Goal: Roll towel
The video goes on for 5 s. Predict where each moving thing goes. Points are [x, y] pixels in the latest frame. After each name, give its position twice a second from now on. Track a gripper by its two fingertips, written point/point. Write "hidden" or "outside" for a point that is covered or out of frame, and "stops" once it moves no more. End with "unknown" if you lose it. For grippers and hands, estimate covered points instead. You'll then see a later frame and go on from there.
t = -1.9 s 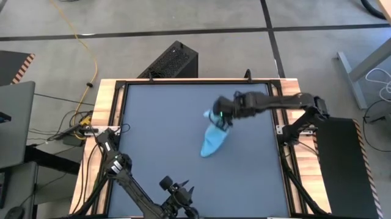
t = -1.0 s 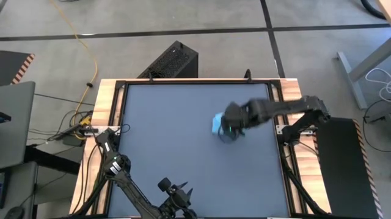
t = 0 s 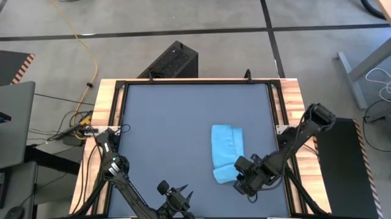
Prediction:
robot's right gripper: [236, 178]/[240, 173] [241, 175]/[246, 168] [234, 153]/[238, 147] [225, 130]/[229, 127] [227, 130]/[231, 126] [228, 128]/[232, 124] [227, 128]/[231, 124] [227, 132]/[231, 128] [226, 130]/[229, 127] [224, 128]/[228, 124] [228, 128]/[230, 126]

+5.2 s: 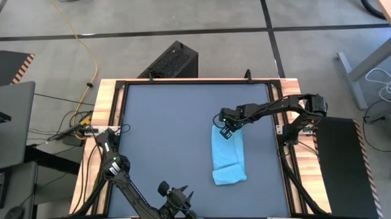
robot's right gripper: [228, 127]/[229, 127] [227, 122]/[227, 122] [237, 128]/[237, 128] [236, 125]/[236, 125] [239, 123]/[239, 123] [242, 128]/[242, 128] [242, 128]/[242, 128] [241, 127]/[244, 124] [243, 124]/[249, 119] [241, 122]/[247, 117] [239, 135]/[245, 130]

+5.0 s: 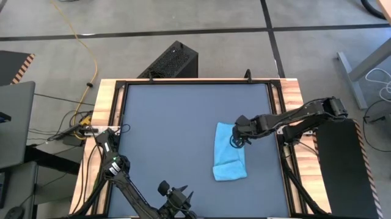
robot's right gripper: [239, 135]/[245, 130] [234, 148]/[239, 143] [233, 153]/[238, 149] [234, 156]/[240, 152] [234, 155]/[239, 152] [229, 157]/[235, 154] [233, 155]/[237, 153] [235, 155]/[235, 155] [238, 153]/[238, 153] [240, 153]/[241, 152] [242, 151]/[244, 150]

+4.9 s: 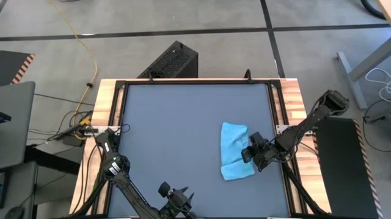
robot's right gripper: [242, 151]/[244, 150] [242, 151]/[245, 150] [241, 151]/[244, 150] [240, 154]/[242, 153] [243, 151]/[245, 150] [243, 150]/[246, 149] [246, 151]/[246, 151] [254, 152]/[255, 151] [254, 149]/[261, 146] [253, 147]/[261, 144] [250, 136]/[258, 134]

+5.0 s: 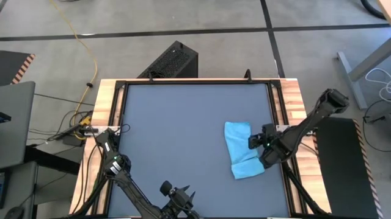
light blue towel: [243, 150] [243, 150] [243, 150] [241, 149] [233, 142] [233, 142] [232, 143] [225, 145] [213, 148] [214, 149] [216, 153]
robot's right gripper: [250, 136]/[258, 134] [247, 127]/[247, 127] [243, 133]/[243, 133] [241, 135]/[242, 135] [224, 120]/[224, 120] [219, 118]/[219, 118] [242, 142]/[242, 142] [247, 159]/[247, 158] [217, 165]/[218, 165] [221, 165]/[221, 165] [223, 173]/[224, 172]

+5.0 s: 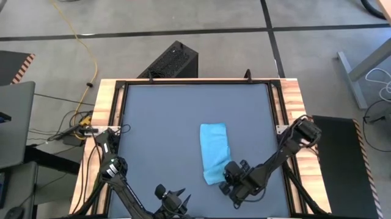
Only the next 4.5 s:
robot's left gripper: [186, 189]/[190, 194] [188, 187]/[193, 192] [188, 184]/[193, 189] [186, 190]/[191, 196] [187, 169]/[190, 172] [222, 156]/[222, 157] [238, 177]/[238, 178] [240, 168]/[240, 169] [247, 143]/[247, 143] [201, 144]/[202, 144]
robot's right gripper: [223, 173]/[224, 172] [224, 171]/[228, 163] [230, 168]/[232, 159] [236, 180]/[235, 171] [260, 169]/[258, 161] [258, 158]/[259, 150] [254, 142]/[257, 138] [251, 149]/[254, 144] [253, 150]/[256, 145] [253, 151]/[257, 146]

